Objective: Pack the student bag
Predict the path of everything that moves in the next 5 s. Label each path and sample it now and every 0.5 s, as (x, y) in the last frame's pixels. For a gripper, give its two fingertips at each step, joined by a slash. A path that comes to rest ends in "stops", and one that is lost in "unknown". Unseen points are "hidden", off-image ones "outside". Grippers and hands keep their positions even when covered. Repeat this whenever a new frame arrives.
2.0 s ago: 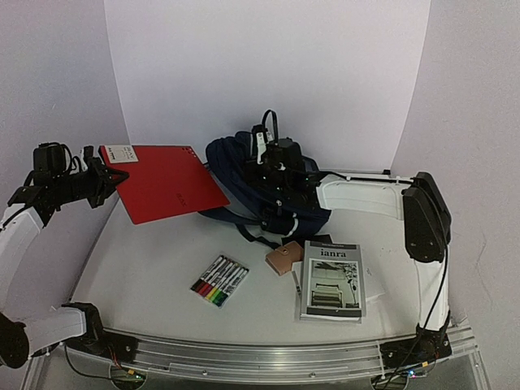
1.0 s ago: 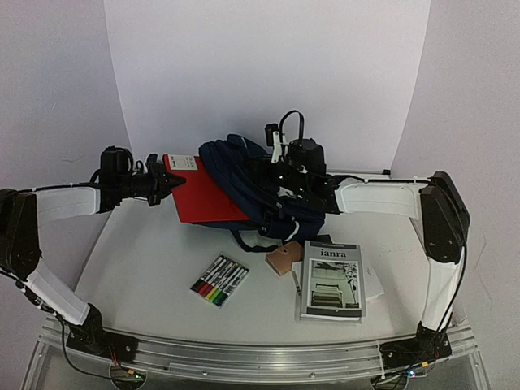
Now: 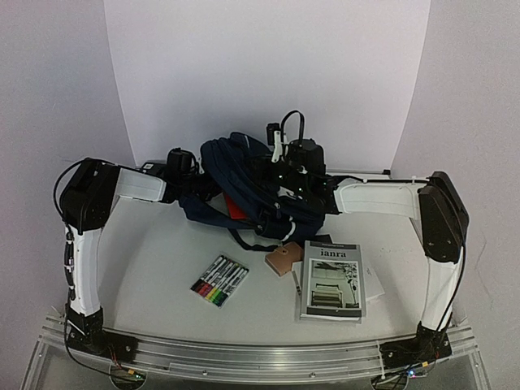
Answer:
navy backpack: (253, 189) (256, 190) (258, 190) (263, 191) (268, 193) (271, 193) (271, 193) (275, 195) (280, 196) stops
left gripper: (229, 184)/(228, 187) (229, 181)/(228, 184) (226, 177)/(226, 180) (230, 182)/(230, 186) (236, 190)/(236, 193) (238, 186)/(238, 189) (235, 183)/(235, 186) (224, 186)/(224, 188) (214, 188)/(214, 191) (243, 226)/(243, 228) (275, 252)/(275, 254)
right gripper: (247, 162)/(247, 166) (250, 163)/(250, 167) (251, 164)/(251, 168) (254, 166)/(254, 170) (256, 168)/(256, 172) (256, 169)/(256, 173) (257, 169)/(257, 173) (262, 157)/(267, 167) (268, 145)/(277, 160) (333, 200)/(337, 216) (342, 240)/(357, 253)

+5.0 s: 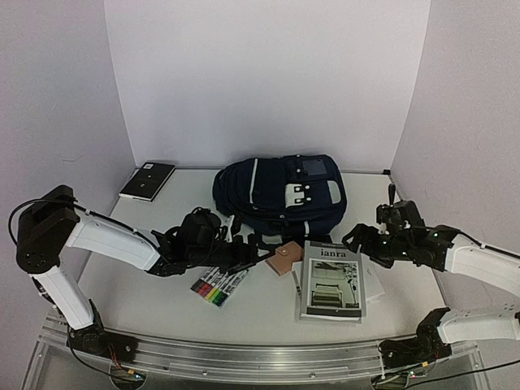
grey ianra book: (332, 280) (328, 281) (321, 281) (320, 280) (312, 275) (276, 222) (208, 183) (175, 178) (175, 180) (175, 186) (181, 182)
left gripper: (275, 252)/(275, 254) (296, 255)/(281, 268) (306, 265)/(292, 277) (306, 270)/(297, 279) (298, 262)/(291, 269) (260, 210)/(254, 217) (191, 172)/(187, 182) (161, 167)/(157, 176) (160, 171)/(157, 180) (160, 176)/(157, 184) (164, 172)/(161, 181)
right gripper: (342, 240)/(357, 253) (334, 256)/(351, 267) (323, 262)/(341, 272) (320, 261)/(340, 271) (314, 247)/(334, 262) (308, 215)/(327, 231) (273, 182)/(282, 195) (244, 179)/(252, 193) (230, 192)/(239, 205) (234, 193)/(239, 201) (249, 178)/(251, 183)

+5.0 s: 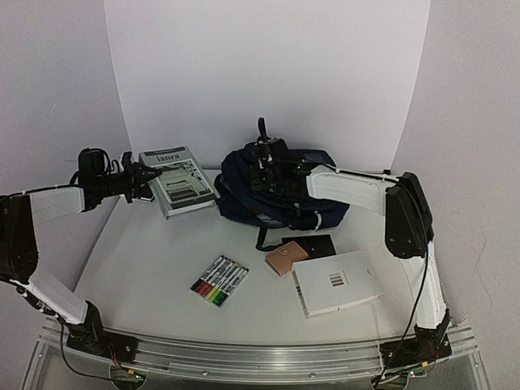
navy backpack: (281, 188) (272, 189) (262, 189) (260, 190) (260, 190) (261, 190) (262, 190) (262, 189) (269, 189) (272, 192) (272, 193)
grey ianra book: (179, 182) (208, 185) (237, 188) (249, 191) (258, 193) hidden hidden hidden hidden hidden hidden
left gripper: (162, 171)/(159, 180) (192, 174)/(189, 183) (221, 177)/(218, 186) (227, 179)/(224, 186) (229, 181)/(227, 186) (236, 187)/(234, 191) (244, 193)/(242, 197) (251, 199)/(249, 202) (227, 198)/(226, 201) (210, 193)/(209, 196) (206, 210)/(205, 212)
right gripper: (249, 179)/(251, 184) (251, 172)/(252, 177) (252, 166)/(253, 170) (253, 165)/(254, 169) (254, 165)/(255, 169) (255, 165)/(256, 169) (256, 165)/(257, 170) (258, 166)/(258, 170) (257, 167)/(258, 171) (251, 165)/(258, 178) (272, 195)/(280, 212)

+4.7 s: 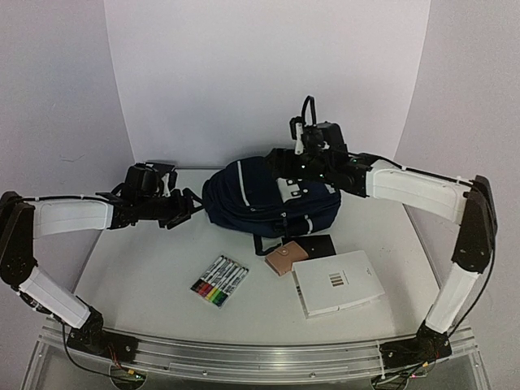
white book: (337, 283) (337, 283) (337, 283) (339, 282) (338, 279) (327, 275) (310, 270) (299, 273) (297, 277) (297, 294) (297, 294)
left gripper: (206, 205)/(206, 207) (205, 213)/(204, 216) (204, 221)/(203, 223) (204, 220)/(203, 223) (205, 219)/(205, 222) (225, 213)/(223, 229) (255, 204)/(251, 241) (281, 210)/(269, 251) (281, 221)/(265, 260) (282, 229)/(269, 261) (275, 248)/(261, 265)
right gripper: (265, 158)/(274, 175) (277, 220)/(285, 236) (290, 273)/(295, 289) (301, 275)/(305, 291) (304, 278)/(307, 288) (295, 275)/(297, 283) (280, 268)/(283, 276) (272, 274)/(275, 282) (271, 274)/(277, 287) (280, 268)/(292, 292) (302, 274)/(322, 289)

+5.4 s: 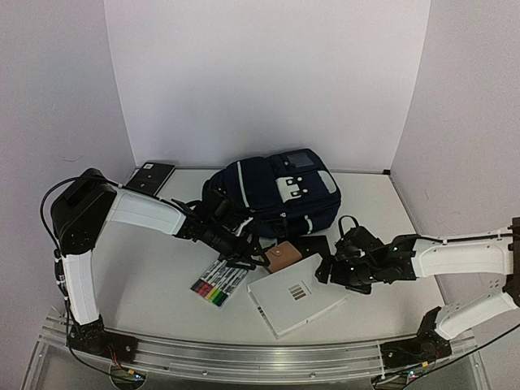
white book: (297, 294) (297, 294) (286, 295) (272, 301) (272, 301) (270, 302) (268, 296) (265, 285) (261, 257) (252, 250) (234, 221)
tan leather wallet: (282, 257) (282, 257) (278, 255) (265, 252) (265, 252) (263, 252) (263, 252) (263, 252) hidden hidden (263, 252)
left gripper: (270, 262)/(255, 268) (270, 263)/(255, 268) (274, 273)/(259, 277) (261, 286)/(248, 289) (259, 285)/(247, 289) (257, 287)/(244, 292) (252, 270)/(237, 278) (246, 254)/(230, 265) (241, 240)/(225, 254) (238, 236)/(227, 246) (219, 209)/(210, 220)
right gripper: (318, 279)/(344, 287) (323, 284)/(349, 294) (313, 277)/(336, 290) (298, 262)/(318, 278) (300, 281)/(321, 293) (293, 286)/(306, 296) (295, 279)/(304, 286) (296, 267)/(302, 273) (295, 240)/(302, 248) (290, 233)/(297, 242) (278, 195)/(289, 212)

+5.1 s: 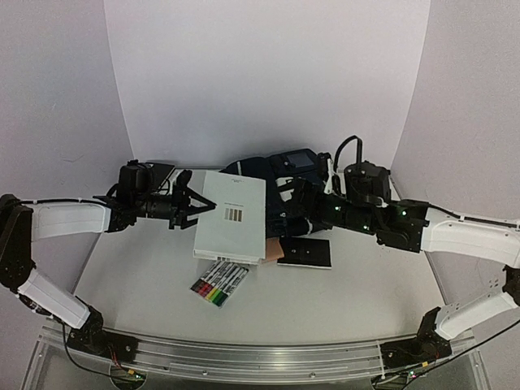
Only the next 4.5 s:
white book: (232, 217) (175, 178) (167, 182) (165, 180) (179, 187) (195, 193) (213, 195) (236, 192) (258, 190) (255, 194)
left gripper: (216, 206)/(208, 216) (159, 169)/(155, 180) (152, 173)/(148, 184) (148, 171)/(145, 181) (163, 177)/(160, 188) (180, 184)/(176, 195) (198, 186)/(194, 197) (221, 184)/(217, 195) (245, 183)/(240, 193) (236, 181)/(232, 192)
right gripper: (276, 189)/(288, 207) (236, 188)/(242, 207) (217, 197)/(227, 214) (224, 204)/(231, 215) (242, 191)/(246, 200) (260, 177)/(262, 183) (266, 171)/(268, 175) stops

